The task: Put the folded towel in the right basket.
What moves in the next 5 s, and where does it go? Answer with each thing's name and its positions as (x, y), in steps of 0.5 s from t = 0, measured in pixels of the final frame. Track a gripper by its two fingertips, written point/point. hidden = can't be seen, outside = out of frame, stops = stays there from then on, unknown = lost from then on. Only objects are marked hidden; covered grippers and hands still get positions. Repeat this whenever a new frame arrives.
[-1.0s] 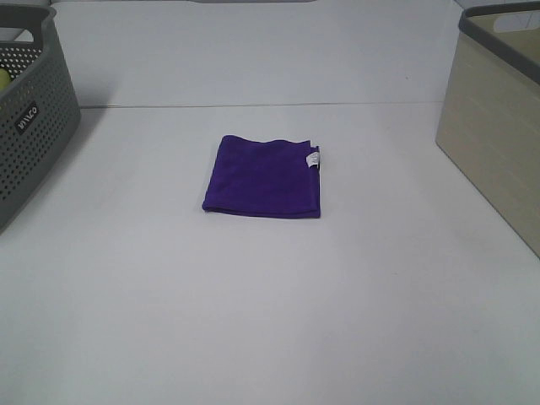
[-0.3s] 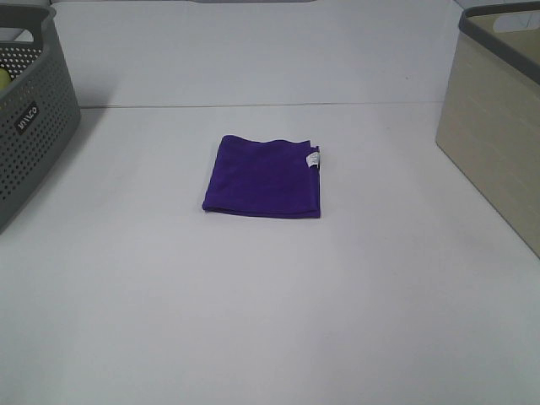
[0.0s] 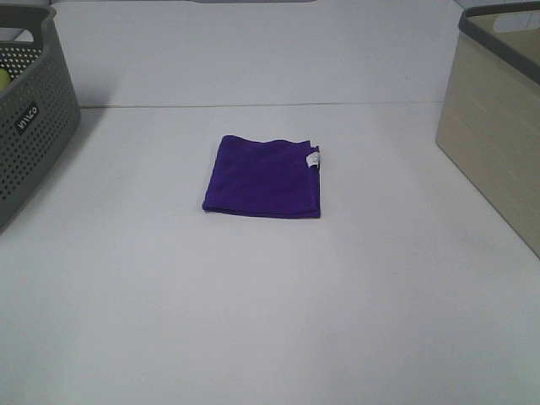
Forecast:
black robot gripper: outside outside outside outside outside outside outside (460, 84)/(498, 103) (305, 118)/(374, 137) (291, 147)/(352, 163) (291, 165)/(348, 180)

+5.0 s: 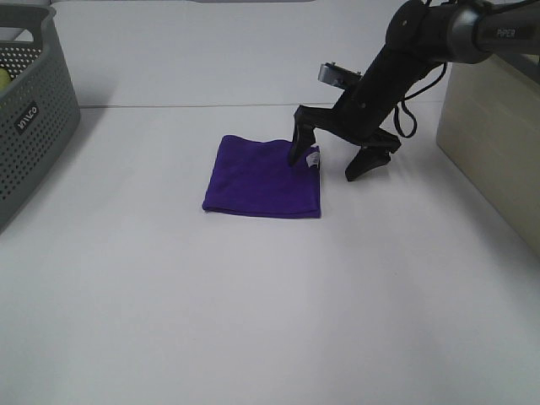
folded purple towel: (264, 178) (264, 178) (226, 180) (197, 186) hidden hidden hidden hidden hidden hidden hidden
black robot gripper: (291, 165)/(348, 180) (278, 162)/(335, 179) (231, 170)/(265, 175) (215, 183)/(231, 181) outside outside outside outside outside outside outside

